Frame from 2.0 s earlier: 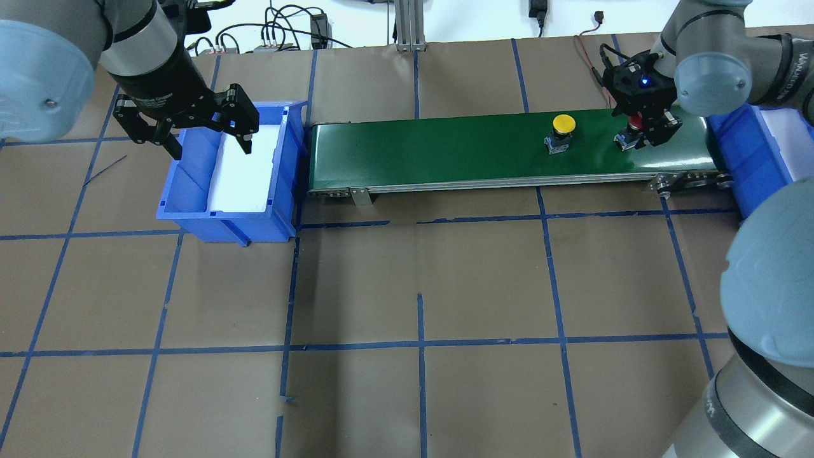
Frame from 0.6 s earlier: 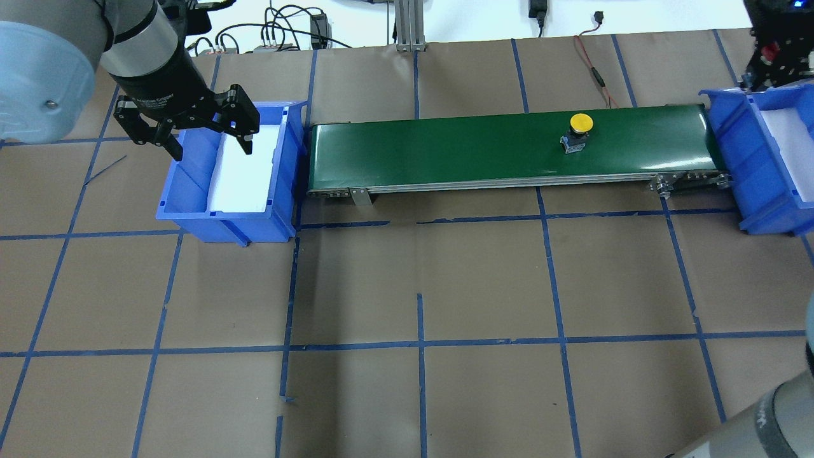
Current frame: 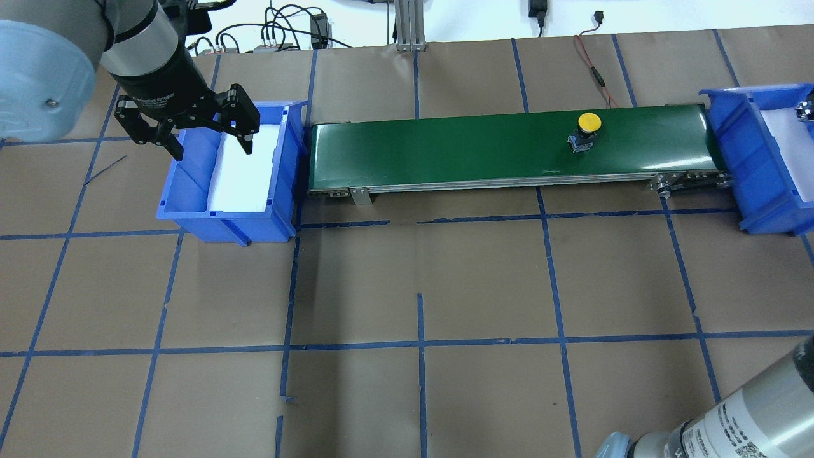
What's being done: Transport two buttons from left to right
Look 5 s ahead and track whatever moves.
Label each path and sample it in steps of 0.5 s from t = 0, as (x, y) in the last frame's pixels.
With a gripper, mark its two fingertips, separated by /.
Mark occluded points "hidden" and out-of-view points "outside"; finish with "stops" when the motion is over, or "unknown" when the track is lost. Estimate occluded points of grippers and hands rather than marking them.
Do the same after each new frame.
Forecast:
red push button: (810, 106) (803, 129) (796, 143) stops
yellow push button: (585, 131) (591, 131) (597, 131) (603, 131) (610, 130) (616, 130) (622, 130) (628, 130) (633, 130) (636, 129) (644, 126)
robot's right gripper: outside (807, 139)/(803, 123) (792, 157)/(788, 141) (808, 157)/(799, 127) outside (779, 114)/(755, 71) (690, 135)/(673, 95) (655, 146)/(639, 107) (641, 147)/(625, 109) (646, 145)/(630, 108) (642, 138)/(635, 121)

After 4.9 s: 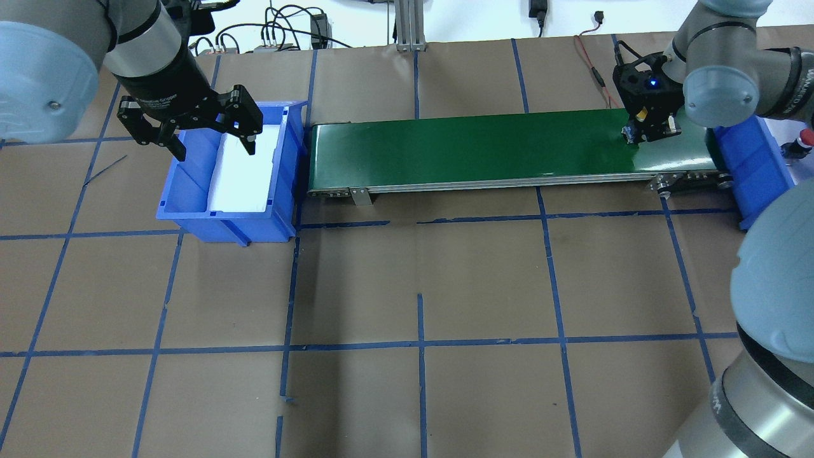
yellow push button: (637, 125) (693, 131) (749, 138) (795, 144) stops
robot's right gripper: (642, 141)/(633, 121) (710, 108)/(704, 91) (807, 127)/(801, 110) (783, 167)/(778, 151) (781, 168)/(776, 151) (808, 167)/(793, 125) outside (781, 133)/(790, 84) (644, 132)/(689, 93) (556, 131)/(619, 107) (566, 110)/(636, 99)

